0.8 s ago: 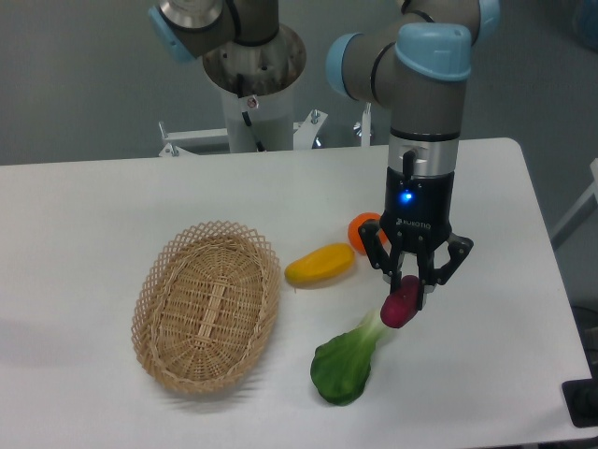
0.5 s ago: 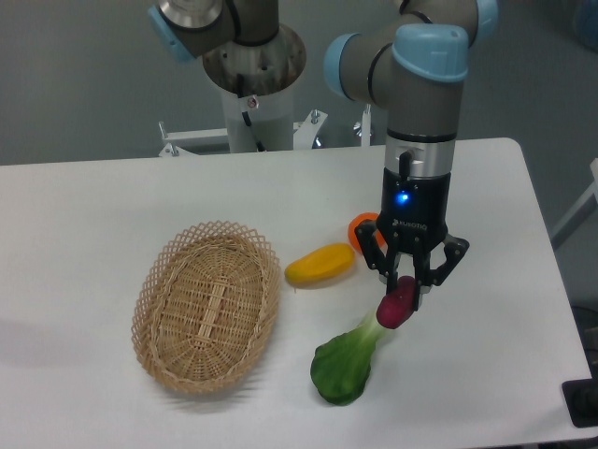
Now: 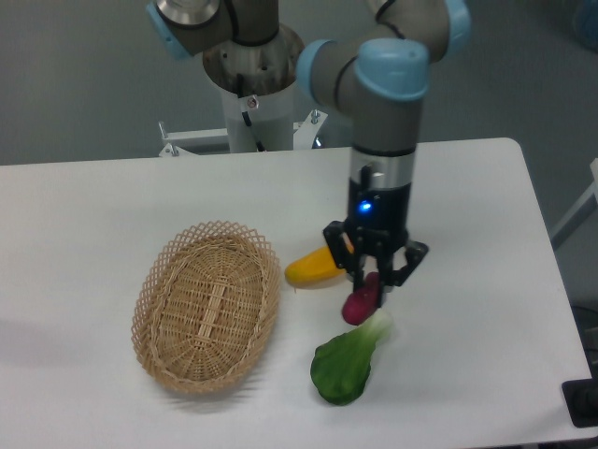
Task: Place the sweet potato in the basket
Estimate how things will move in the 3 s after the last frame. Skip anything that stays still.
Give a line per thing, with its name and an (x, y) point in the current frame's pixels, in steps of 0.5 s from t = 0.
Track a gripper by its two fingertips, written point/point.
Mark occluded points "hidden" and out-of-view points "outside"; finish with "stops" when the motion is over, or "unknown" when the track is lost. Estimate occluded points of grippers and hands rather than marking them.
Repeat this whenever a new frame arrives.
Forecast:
purple sweet potato: (363, 300) (282, 311) (218, 318) (211, 324) (217, 318) stops
gripper: (377, 300)/(368, 298) (298, 304)/(290, 302) (233, 310)/(227, 307) (225, 319)/(208, 307) (239, 342)/(199, 319) (341, 344)/(288, 329) (437, 293)/(383, 271)

